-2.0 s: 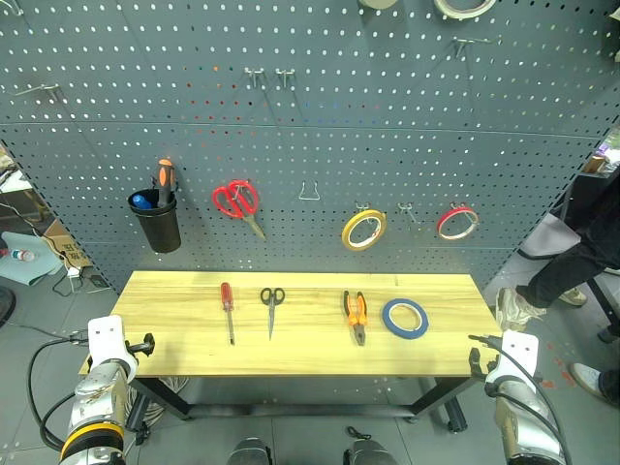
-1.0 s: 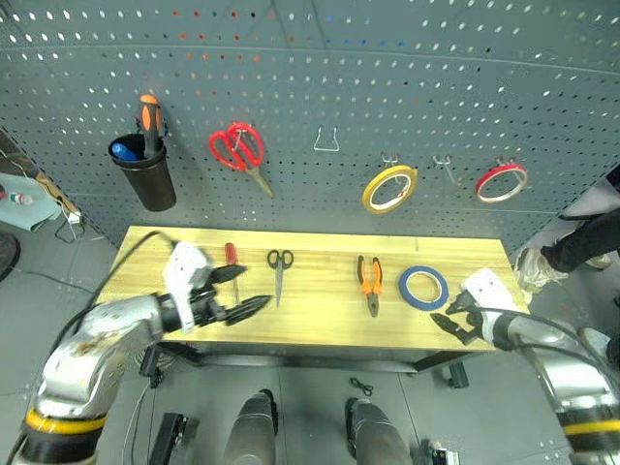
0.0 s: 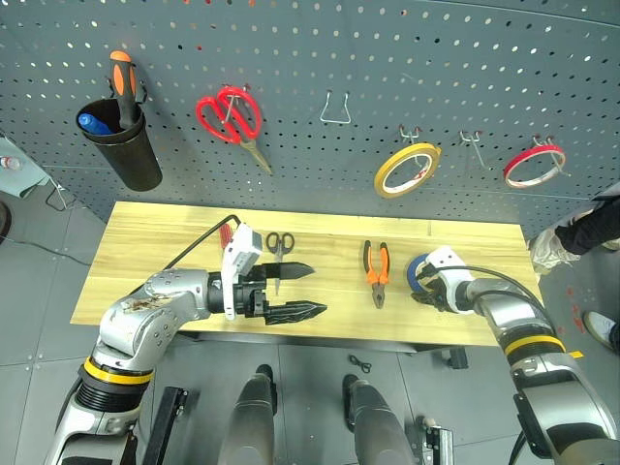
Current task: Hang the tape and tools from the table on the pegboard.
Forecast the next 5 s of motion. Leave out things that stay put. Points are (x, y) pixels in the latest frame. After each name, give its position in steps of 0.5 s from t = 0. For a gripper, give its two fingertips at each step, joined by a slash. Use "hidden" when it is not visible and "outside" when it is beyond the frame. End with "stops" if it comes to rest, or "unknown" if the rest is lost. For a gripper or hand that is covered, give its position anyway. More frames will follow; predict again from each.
blue tape roll: (431, 275) (444, 281) (491, 160) (463, 163) (455, 159) (464, 162) (470, 164) (468, 164) (467, 163) hidden hidden
orange and black pliers: (377, 273) (380, 274) (370, 269) (373, 271) (371, 270) (374, 271) (379, 272) (375, 268) (358, 210) (352, 46) (358, 71)
left gripper: (327, 307)/(316, 270) (344, 294)/(330, 262) (349, 176)/(336, 166) (344, 172)/(330, 165) (306, 230)/(293, 217) (260, 287)/(248, 273) (259, 293)/(246, 277) (258, 288)/(245, 273) (245, 244)/(234, 231) (209, 109)/(201, 105) (217, 121)/(208, 116)
right gripper: (411, 294)/(418, 274) (430, 298)/(439, 291) (452, 190)/(463, 183) (437, 204)/(474, 180) (411, 259)/(451, 236) (362, 268)/(375, 241) (367, 265)/(389, 254) (364, 263)/(383, 255) (341, 206)/(372, 195) (323, 28)/(379, 10) (332, 67)/(387, 38)

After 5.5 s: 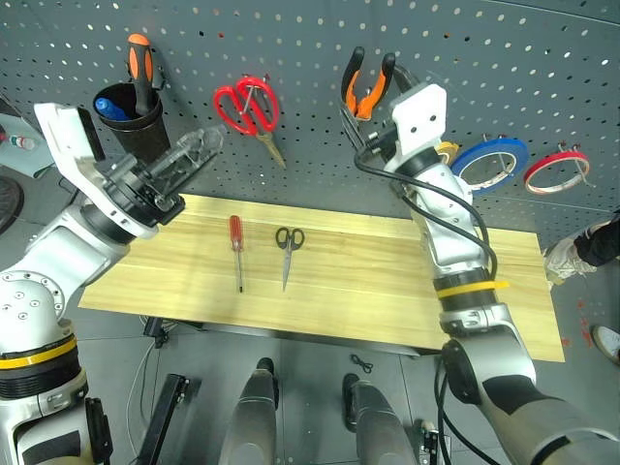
blue tape roll: (489, 166) (482, 164) (464, 160) (448, 154) (449, 153) (452, 155) (450, 154) (448, 154) hidden hidden hidden
orange and black pliers: (364, 97) (358, 89) (342, 87) (323, 86) (322, 86) (326, 85) (324, 86) (325, 87) (331, 87) stops
black-handled scissors: (289, 251) (287, 251) (279, 252) (269, 253) (267, 254) (267, 252) (268, 252) (262, 230) (240, 174) (219, 119) (230, 134)
red-handled screwdriver: (237, 248) (236, 249) (229, 251) (220, 254) (218, 255) (221, 254) (220, 254) (220, 254) (223, 253) stops
left gripper: (225, 134)/(215, 128) (268, 224)/(238, 215) (301, 261)/(271, 246) (296, 258)/(255, 253) (295, 239)/(252, 237) (287, 259)/(249, 256) (277, 263)/(258, 261) (264, 243)/(255, 241) (242, 192)/(235, 190) (221, 142)/(214, 139) (239, 162)/(214, 152)
right gripper: (340, 107)/(395, 67) (365, 172)/(406, 139) (369, 244)/(392, 210) (375, 248)/(396, 213) (376, 244)/(398, 207) (376, 247)/(393, 207) (377, 251)/(393, 212) (369, 236)/(387, 195) (348, 192)/(370, 146) (326, 149)/(354, 97) (328, 156)/(355, 104)

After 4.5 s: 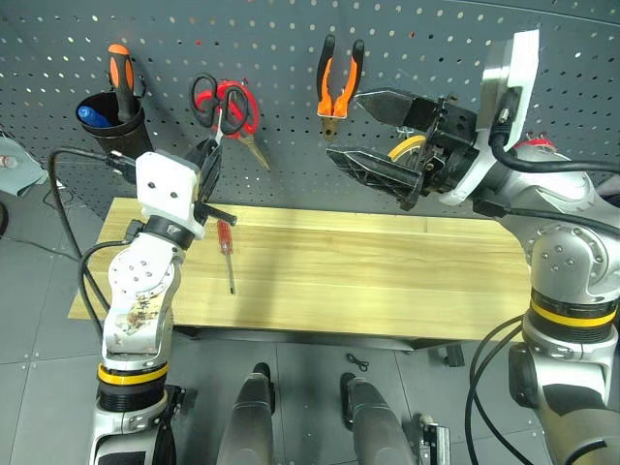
blue tape roll: hidden hidden (452, 155) (449, 154) (448, 153) (447, 152) hidden (475, 168) (471, 168) (466, 169) (459, 172)
orange and black pliers: (336, 88) (334, 88) (328, 86) (328, 87) (325, 85) (323, 84) (338, 87) (356, 89) (357, 92) (353, 98) (349, 104)
black-handled scissors: (219, 119) (230, 134) (231, 120) (233, 123) (229, 119) (227, 121) (244, 122) (257, 122) (259, 125) (259, 130) (258, 134)
red-handled screwdriver: (227, 251) (226, 252) (222, 253) (222, 251) (220, 252) (212, 236) (147, 53) hidden hidden hidden (135, 108)
left gripper: (221, 142)/(214, 139) (239, 162)/(214, 152) (235, 231)/(199, 228) (231, 238)/(198, 237) (226, 248)/(211, 247) (216, 233)/(207, 232) (160, 74)/(146, 74) (130, 27)/(118, 27) (172, 73)/(140, 64) (236, 147)/(198, 128) (279, 238)/(244, 212)
right gripper: (326, 149)/(354, 97) (328, 156)/(355, 104) (323, 226)/(343, 179) (306, 244)/(322, 198) (319, 250)/(332, 207) (324, 244)/(339, 200) (304, 165)/(324, 113) (294, 115)/(322, 69) (307, 144)/(336, 100) (328, 210)/(352, 166) (341, 272)/(361, 233)

